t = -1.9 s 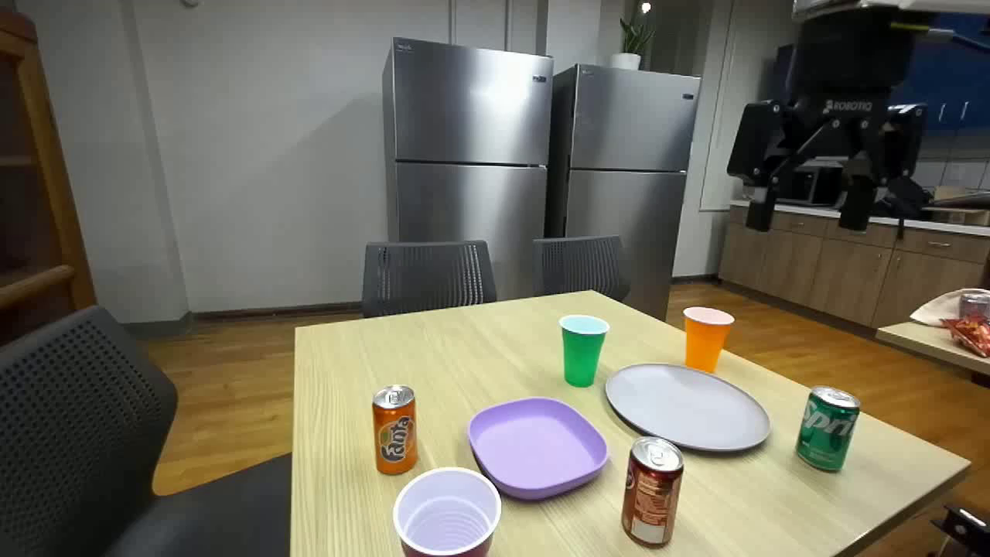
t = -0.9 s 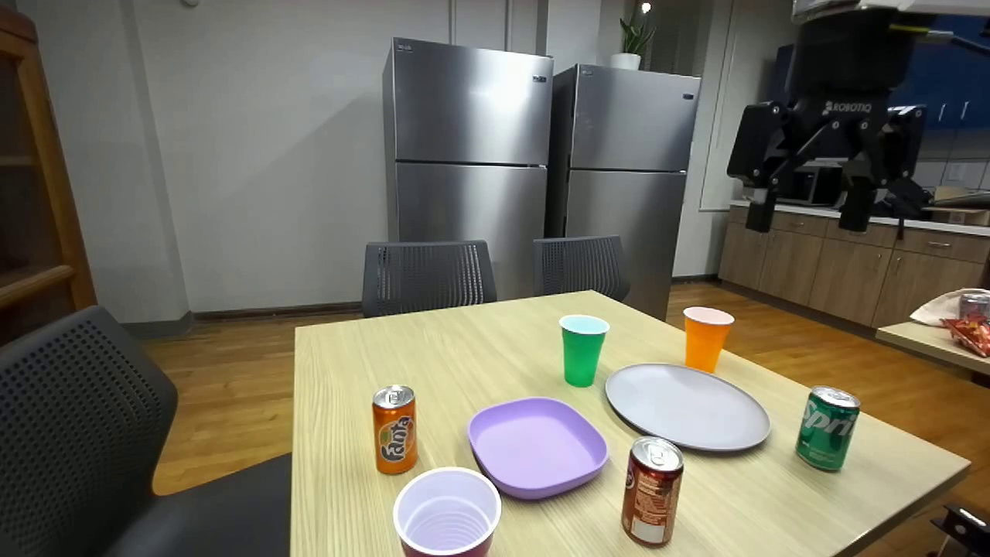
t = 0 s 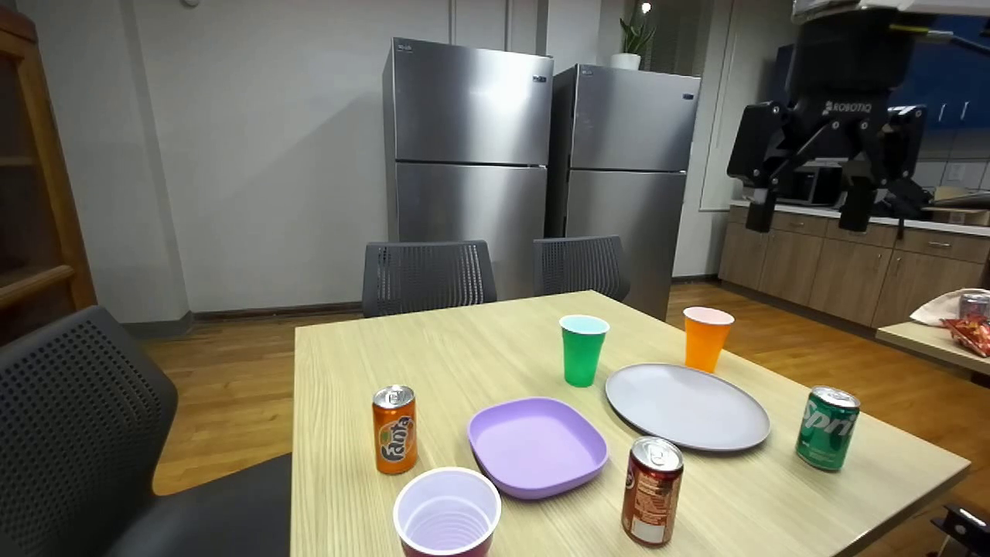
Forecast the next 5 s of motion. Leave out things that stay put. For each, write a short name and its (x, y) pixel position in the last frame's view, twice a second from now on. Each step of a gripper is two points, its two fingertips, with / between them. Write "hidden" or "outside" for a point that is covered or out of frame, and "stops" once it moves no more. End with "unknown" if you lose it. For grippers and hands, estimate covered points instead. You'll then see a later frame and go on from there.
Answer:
gripper: (844, 227)/(761, 230) (850, 239)/(769, 245) (839, 282)/(766, 293) (810, 322)/(744, 337) (791, 360)/(730, 385) (773, 390)/(718, 421) (756, 417)/(703, 451) (721, 437)/(668, 469) (692, 449)/(638, 478) (681, 455)/(629, 484) (681, 455)/(628, 484)

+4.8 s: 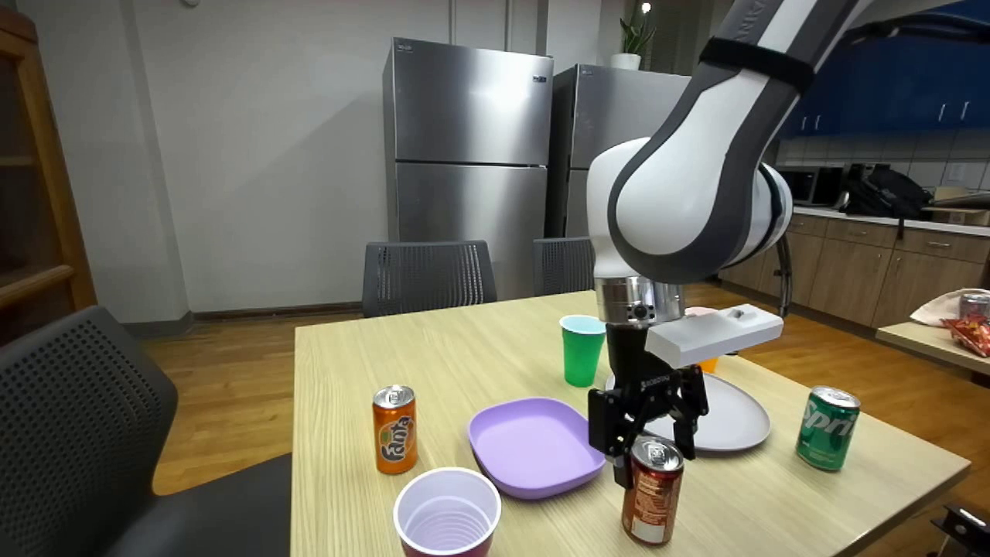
dark red soda can: (651, 490) (651, 490) (651, 490) (651, 490) (651, 490) (651, 490) (650, 489) (636, 463) (617, 428) (599, 395) (577, 407)
gripper: (681, 455)/(629, 484) (681, 455)/(628, 484) (682, 455)/(629, 484) (687, 460)/(640, 492) (691, 459)/(645, 493) (687, 454)/(642, 486) (673, 462)/(644, 483) (662, 442)/(632, 461) (644, 403)/(614, 419) (621, 371)/(591, 384) (599, 383)/(568, 395)

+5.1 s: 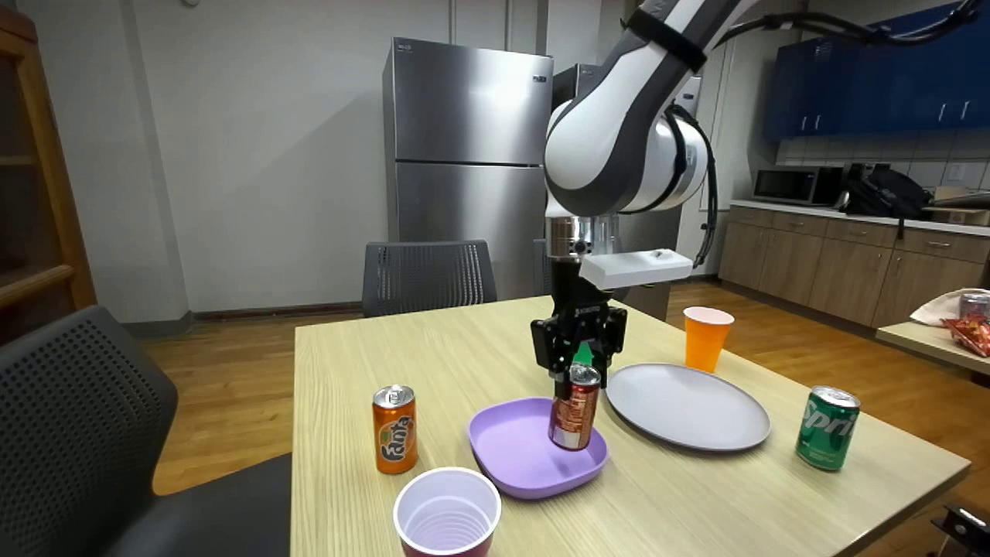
dark red soda can: (574, 408) (571, 420) (568, 431) stops
gripper: (596, 386)/(565, 398) (587, 401)/(556, 414) (589, 407)/(559, 419) (595, 403)/(549, 422) (590, 386)/(544, 403) (588, 349)/(542, 363) (593, 336)/(547, 350) (594, 337)/(548, 351) (584, 325)/(538, 339) (553, 296)/(503, 306) (495, 286)/(442, 295)

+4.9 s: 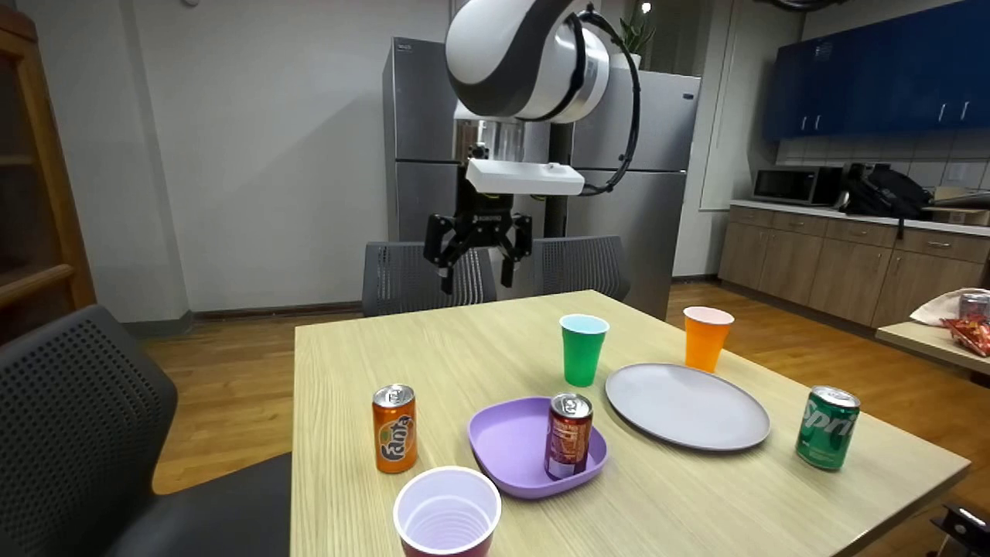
gripper: (504, 286)/(451, 294) (451, 303)/(394, 313) (426, 332)/(364, 344) (424, 359)/(362, 373) (424, 360)/(361, 373) (424, 360)/(361, 373) (425, 363)/(362, 377) (425, 376)/(363, 391) (426, 390)/(365, 406) (417, 398)/(367, 411) (407, 402)/(365, 413)

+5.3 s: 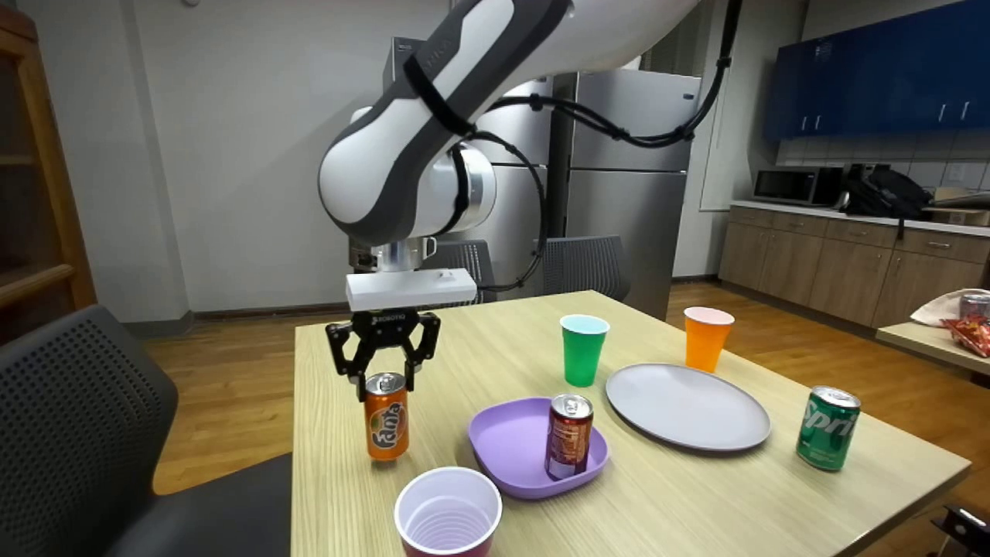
orange Fanta can: (387, 416) (398, 381) (422, 372) (454, 371) (466, 373) (471, 384) (473, 391) (478, 394) (489, 396) (499, 399) (512, 410)
gripper: (407, 388)/(365, 399) (417, 347)/(376, 357) (438, 346)/(401, 356) (477, 345)/(442, 354) (484, 345)/(449, 354) (487, 358)/(452, 368) (491, 367)/(458, 377) (491, 367)/(457, 377) (494, 371)/(461, 382) (515, 370)/(482, 381) (528, 381)/(496, 392)

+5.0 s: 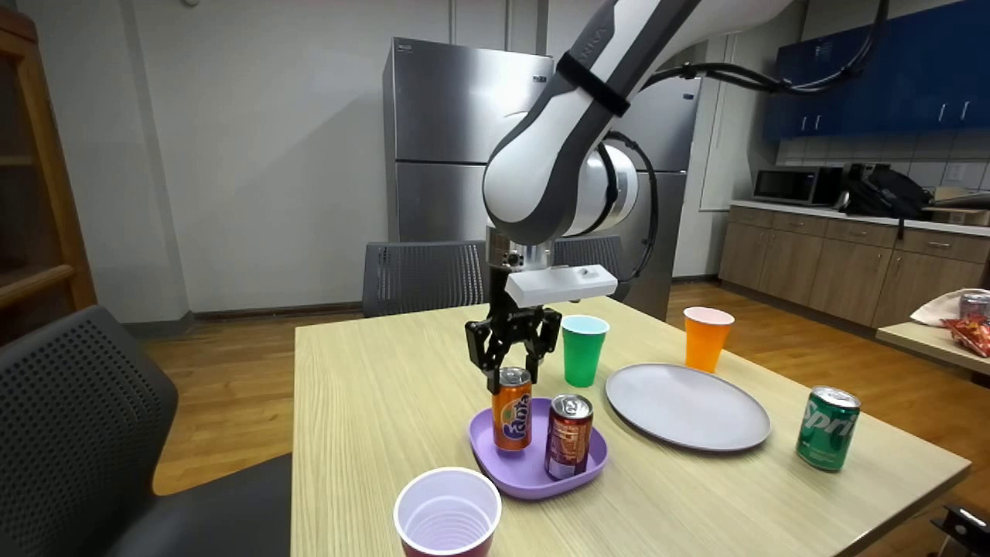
gripper: (528, 381)/(496, 392) (536, 376)/(492, 391) (524, 347)/(476, 361) (486, 311)/(435, 322) (462, 315)/(409, 328) (463, 316)/(411, 329) (458, 320)/(405, 335) (464, 344)/(409, 365) (483, 369)/(428, 396) (501, 404)/(446, 440) (504, 429)/(446, 467)

